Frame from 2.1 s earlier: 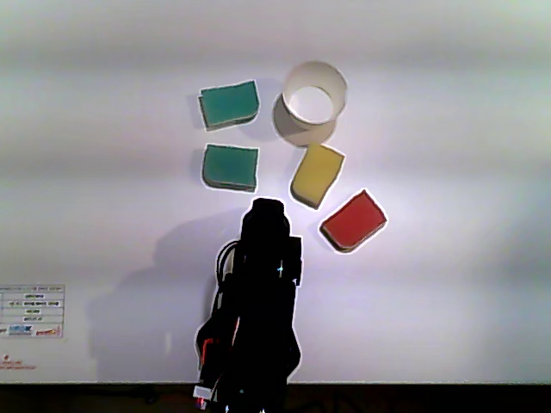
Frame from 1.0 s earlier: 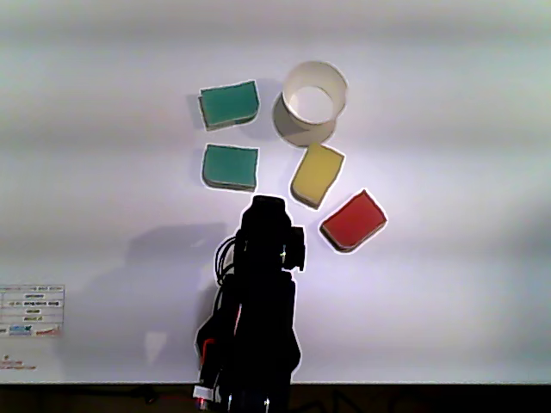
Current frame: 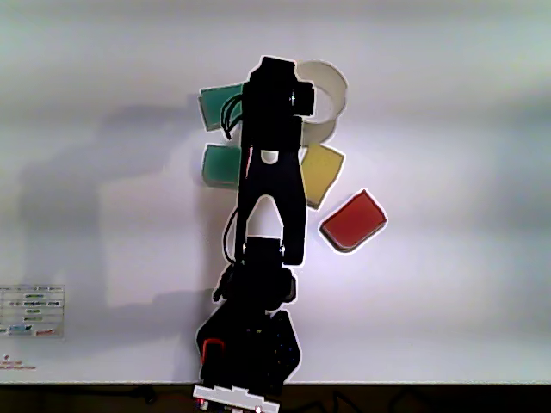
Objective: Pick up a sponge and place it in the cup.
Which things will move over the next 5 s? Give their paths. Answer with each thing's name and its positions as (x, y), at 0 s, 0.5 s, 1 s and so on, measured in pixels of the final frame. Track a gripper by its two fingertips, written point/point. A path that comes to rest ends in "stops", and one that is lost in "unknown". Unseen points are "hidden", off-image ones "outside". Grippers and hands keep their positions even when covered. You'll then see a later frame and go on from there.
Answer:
green sponge: (229, 104) (229, 104) (229, 104) (229, 104) (229, 104) (230, 99) hidden (234, 85) hidden hidden (317, 79)
black robot gripper: (272, 105)/(271, 114) (262, 100)/(262, 118) (252, 94)/(253, 122) (243, 87)/(244, 124) (238, 81)/(240, 120) (234, 77)/(236, 113) (233, 75)/(235, 106) (230, 69)/(233, 99) (241, 64)/(243, 94) (279, 65)/(277, 96) (317, 67)/(311, 97)

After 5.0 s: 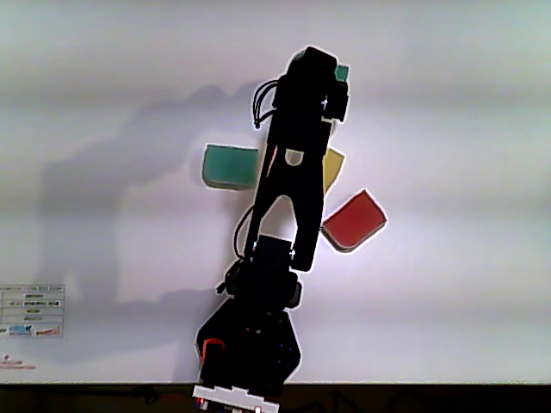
green sponge: (317, 79) (324, 79) (322, 87) hidden hidden (300, 108) stops
white paper cup: (311, 102) (311, 102) hidden hidden hidden (294, 122) stops
black robot gripper: (317, 67)/(311, 97) (324, 67)/(317, 97) (322, 74)/(315, 104) (315, 74)/(307, 114) (313, 71)/(304, 118) (313, 67)/(304, 116) (309, 83)/(300, 130) (287, 166)/(281, 199) (286, 195)/(282, 217) (285, 220)/(282, 231) (279, 224)/(277, 231)

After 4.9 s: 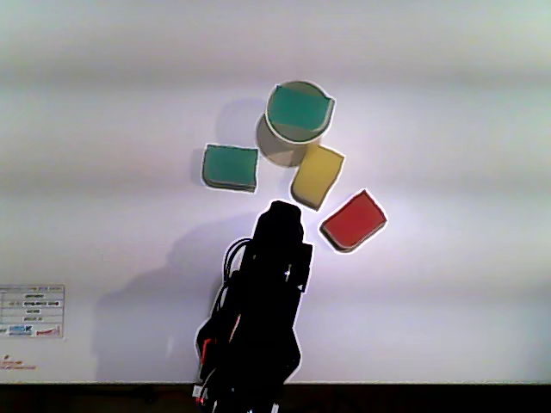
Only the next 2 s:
black robot gripper: (281, 225)/(279, 231) (272, 223)/(271, 230) (265, 222)/(265, 229) stops

